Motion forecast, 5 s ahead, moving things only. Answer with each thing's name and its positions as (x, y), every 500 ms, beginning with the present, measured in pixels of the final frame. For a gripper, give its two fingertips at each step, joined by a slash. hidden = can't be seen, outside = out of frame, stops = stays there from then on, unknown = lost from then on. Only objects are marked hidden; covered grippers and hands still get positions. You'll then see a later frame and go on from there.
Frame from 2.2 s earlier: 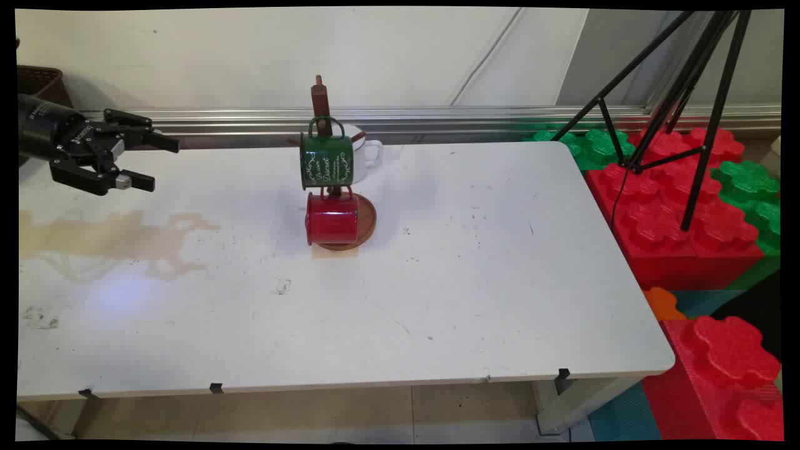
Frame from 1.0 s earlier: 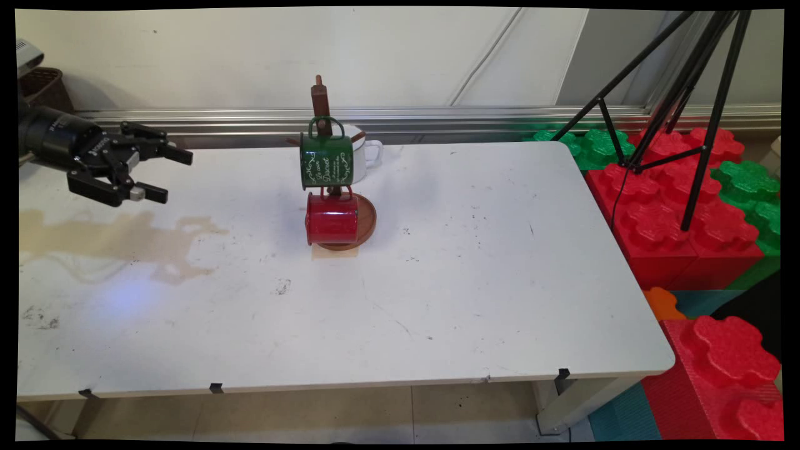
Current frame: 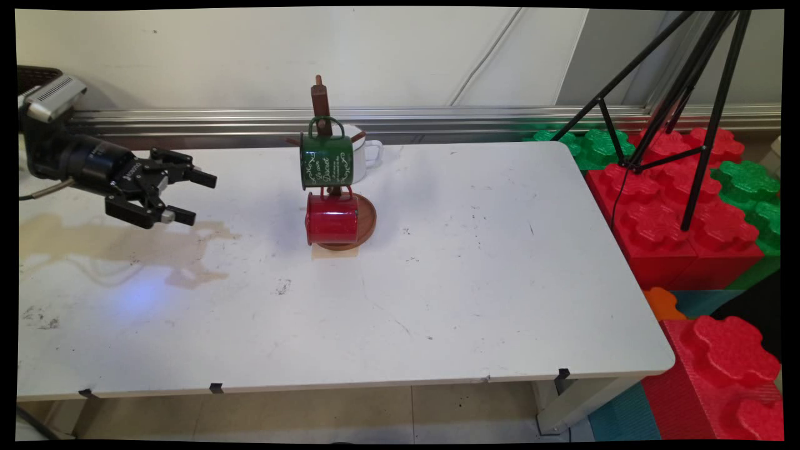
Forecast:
black robot gripper: (195, 219)/(215, 183) (203, 231)/(222, 195) (217, 239)/(234, 204) (234, 243)/(248, 210) (256, 243)/(267, 213) (275, 242)/(284, 213) (294, 239)/(303, 212) (309, 242)/(316, 213) (323, 246)/(328, 216) (331, 245)/(335, 216) (338, 237)/(339, 225)

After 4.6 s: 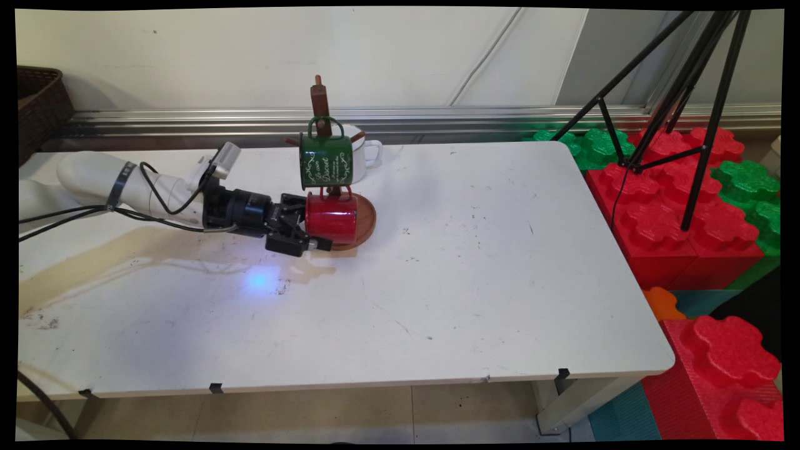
red enamel mug: (331, 216) (332, 215) (332, 215) (330, 215) (324, 218) (312, 224) (293, 229) (263, 232) (233, 227) (203, 223) (178, 223)
black robot gripper: (332, 245)/(336, 216) (340, 234)/(340, 227) (339, 234)/(339, 228) (337, 236)/(337, 229) (330, 240)/(331, 233) (317, 249)/(319, 242) (296, 255)/(299, 247) (264, 258)/(266, 251) (232, 255)/(235, 248) (201, 253)/(203, 246) (175, 252)/(177, 246)

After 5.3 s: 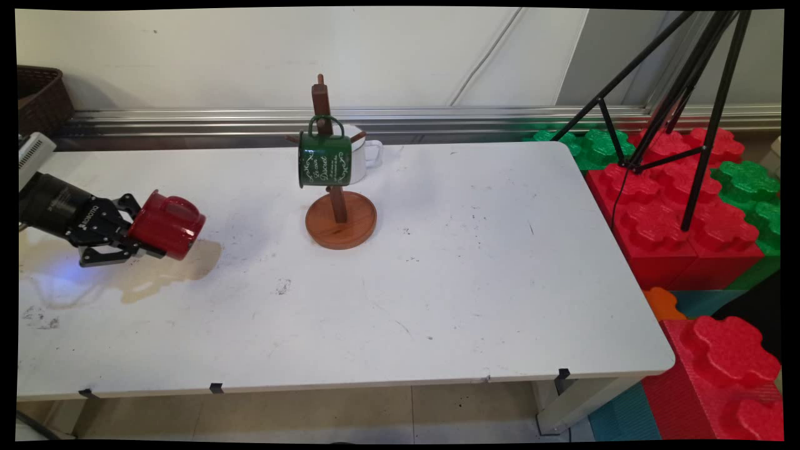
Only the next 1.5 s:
red enamel mug: (168, 225) (156, 228) (153, 233) (156, 241)
black robot gripper: (164, 254)/(166, 248) (151, 258)/(153, 252) (147, 262)/(150, 256) (150, 270)/(152, 264)

